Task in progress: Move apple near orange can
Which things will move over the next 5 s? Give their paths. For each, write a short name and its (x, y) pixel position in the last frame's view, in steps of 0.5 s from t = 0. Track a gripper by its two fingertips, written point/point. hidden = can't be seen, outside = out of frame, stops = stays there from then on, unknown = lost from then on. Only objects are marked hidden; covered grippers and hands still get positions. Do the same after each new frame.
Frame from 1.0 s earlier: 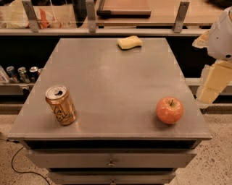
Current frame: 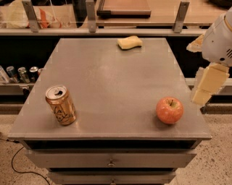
red apple: (170, 110) (170, 110) (170, 110) (170, 110) (170, 110) (169, 107) (169, 107) (168, 97) (159, 97) (133, 97) (109, 95)
robot gripper: (196, 106)/(187, 48) (188, 114)/(181, 58) (180, 122)/(175, 68) (179, 126)/(173, 74) (175, 124)/(172, 82) (173, 118)/(169, 90) (171, 117)/(168, 94) (171, 108)/(167, 83) (162, 108)/(158, 83) (138, 107)/(131, 83) (115, 104)/(106, 80)

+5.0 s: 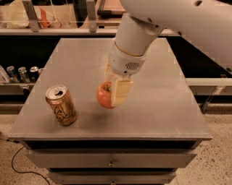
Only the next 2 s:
red apple: (109, 95) (98, 93) (91, 93) (88, 96) (88, 97)
robot gripper: (115, 104)/(106, 80) (103, 102)/(93, 79) (97, 102)/(87, 79) (96, 107)/(82, 79) (100, 114)/(77, 70)

